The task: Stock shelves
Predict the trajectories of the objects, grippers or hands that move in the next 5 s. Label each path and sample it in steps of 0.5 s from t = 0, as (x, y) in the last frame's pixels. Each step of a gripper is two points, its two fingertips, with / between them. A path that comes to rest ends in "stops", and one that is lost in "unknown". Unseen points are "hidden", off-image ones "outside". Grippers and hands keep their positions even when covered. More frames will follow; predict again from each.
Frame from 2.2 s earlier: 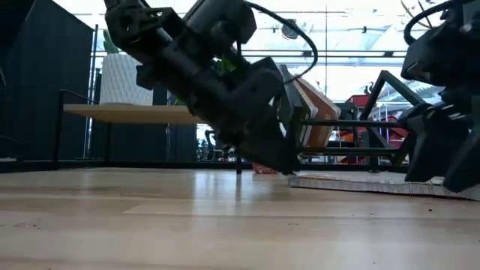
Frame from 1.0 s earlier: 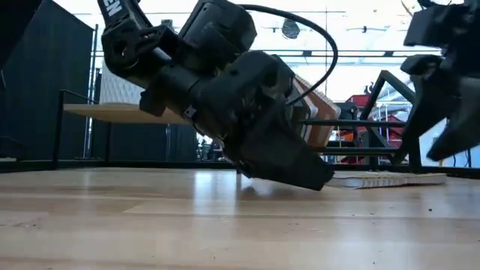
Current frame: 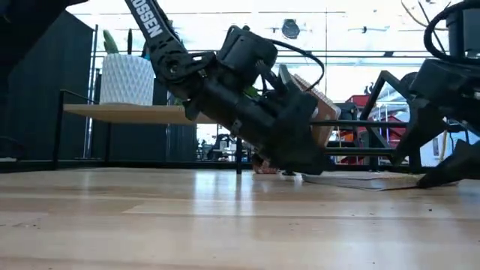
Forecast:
tan spiral notebook: (377, 180) (367, 181) (364, 181) (371, 177) (389, 160) (392, 104) (371, 90) (345, 89) (333, 93) (329, 101) (325, 110)
left gripper: (319, 175)/(330, 166) (323, 177)/(336, 167) (317, 177)/(328, 170) (313, 177)/(322, 171) (315, 179)/(327, 170) (291, 119)/(298, 111) (274, 103)/(282, 94) (261, 101)/(270, 91) (255, 100)/(265, 90) stops
right gripper: (393, 163)/(416, 186) (391, 162)/(414, 186) (388, 161)/(411, 187) (385, 160)/(408, 188) (406, 149)/(403, 181) (400, 92)/(395, 104) (375, 78)/(371, 84) (346, 77)/(343, 82) (331, 80)/(330, 85) (326, 86)/(329, 89) (321, 92)/(327, 94)

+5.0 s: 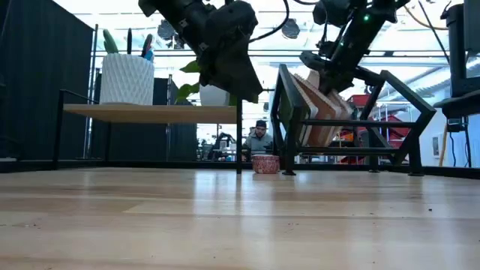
tan spiral notebook: (325, 110) (328, 113) (327, 113) (326, 113) (326, 113) (326, 113) (327, 113) (330, 113) (336, 113) stops
black metal book rack: (351, 123) (351, 123) (351, 123) (351, 123) (351, 123) (351, 123) (351, 123) (354, 123) (359, 122) stops
right gripper: (321, 92)/(327, 94) (317, 90)/(329, 93) (321, 69)/(331, 74) (330, 51)/(337, 59) (335, 52)/(340, 57) (354, 81)/(356, 83) (369, 97)/(374, 99) (380, 99)/(385, 100) (389, 99)/(394, 100) (387, 98)/(392, 99) (378, 94)/(383, 96)

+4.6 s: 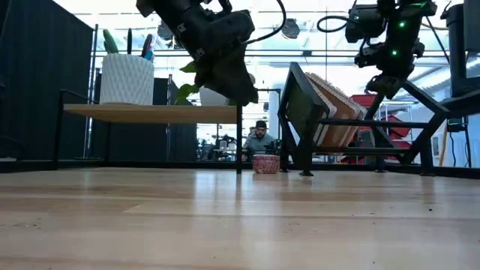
right gripper: (385, 97)/(391, 99) (377, 94)/(381, 95) (373, 85)/(377, 87) (349, 66)/(352, 68) (329, 66)/(332, 69) (312, 74)/(315, 77) (302, 81)/(305, 84) (301, 83)/(304, 86) (304, 84)/(307, 87) (298, 80)/(301, 83) (292, 89)/(295, 92)

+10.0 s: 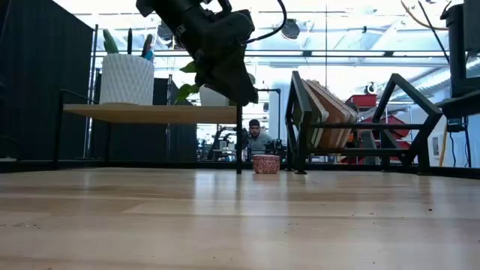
turquoise plastic tray: hidden hidden hidden hidden (464, 178) (413, 192) (281, 187) (251, 185) (239, 184) (202, 181) (190, 179)
left gripper: (246, 106)/(257, 97) (246, 106)/(257, 97) (246, 106)/(257, 97) (246, 105)/(257, 96) (247, 104)/(258, 95) (247, 103)/(258, 94) (231, 97)/(242, 90) (270, 72)/(255, 102) (235, 139)/(235, 145) (184, 166)/(192, 163) (170, 150)/(178, 147)
right gripper: outside (444, 106)/(450, 113) (435, 87)/(439, 106) outside outside (449, 168)/(455, 174) (309, 164)/(316, 169) (329, 136)/(335, 140) (335, 140)/(342, 145) (337, 142)/(344, 148) (325, 141)/(332, 148)

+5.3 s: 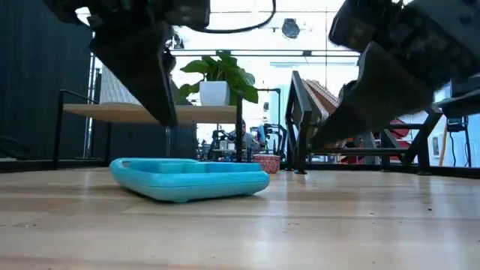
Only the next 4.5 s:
turquoise plastic tray: (189, 178) (165, 168) (139, 168) (128, 175) (128, 175) (122, 173) (115, 171) (115, 171) (119, 171) (132, 168)
left gripper: (169, 127)/(176, 124) (119, 121)/(132, 120) (79, 111)/(96, 115) (106, 98)/(119, 98) (119, 156)/(132, 147) (88, 189)/(100, 182) (41, 169)/(49, 163) (38, 179)/(46, 170) (86, 191)/(94, 183) (114, 187)/(121, 180)
right gripper: (309, 143)/(315, 149) (249, 160)/(255, 166) (210, 163)/(216, 169) (238, 133)/(245, 140) (276, 117)/(282, 125) (288, 118)/(294, 126) stops

